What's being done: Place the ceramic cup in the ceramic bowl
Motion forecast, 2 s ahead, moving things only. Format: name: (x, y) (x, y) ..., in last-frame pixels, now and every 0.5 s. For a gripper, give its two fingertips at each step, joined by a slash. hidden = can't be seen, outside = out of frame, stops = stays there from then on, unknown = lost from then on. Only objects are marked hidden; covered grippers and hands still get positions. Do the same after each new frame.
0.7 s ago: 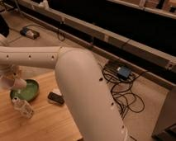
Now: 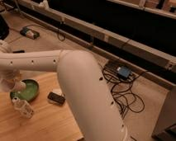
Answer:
white ceramic cup: (12, 86) (12, 86) (17, 88) (20, 88) (25, 91)
robot's right gripper: (19, 81)/(20, 80) (15, 84)/(23, 79) (20, 86)/(28, 81) (20, 88)/(34, 80) (23, 87)/(37, 79)

